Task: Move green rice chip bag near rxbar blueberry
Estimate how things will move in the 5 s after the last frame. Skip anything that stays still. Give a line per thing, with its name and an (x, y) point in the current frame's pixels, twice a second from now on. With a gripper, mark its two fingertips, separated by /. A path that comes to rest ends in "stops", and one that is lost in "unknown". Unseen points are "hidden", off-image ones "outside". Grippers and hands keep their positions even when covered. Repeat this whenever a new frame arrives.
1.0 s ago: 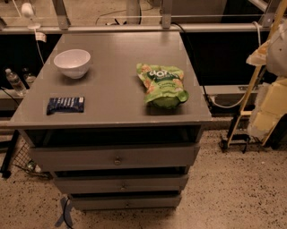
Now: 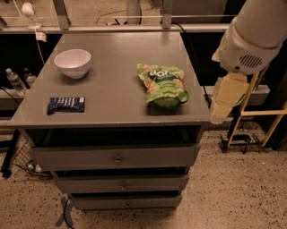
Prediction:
green rice chip bag: (163, 85) (163, 85) (163, 85) (163, 85) (163, 85) (162, 85) (161, 86) (157, 79) (153, 72) (127, 76) (109, 83)
robot gripper: (216, 121)/(214, 58) (193, 113)/(198, 60) (177, 106)/(183, 60) (169, 109)/(175, 66) (161, 112)/(166, 72) (161, 110)/(165, 81) (161, 108)/(164, 91) (158, 98)/(161, 86) (156, 88)/(158, 81) (135, 91)/(137, 83) (120, 95)/(121, 87)

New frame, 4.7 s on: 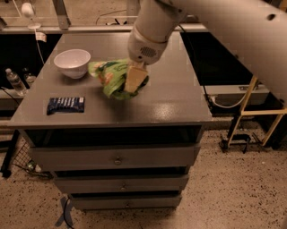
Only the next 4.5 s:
green rice chip bag: (119, 78) (104, 86) (93, 89) (86, 90) (84, 91) (83, 92) (82, 94) stops
robot gripper: (128, 92)/(130, 84) (115, 97)/(116, 89) (106, 99)/(107, 91) (100, 100)/(101, 91) (98, 101)/(99, 92) (98, 104)/(97, 88) (100, 113)/(93, 73) (120, 109)/(114, 68) (139, 106)/(135, 63) (152, 103)/(148, 59)

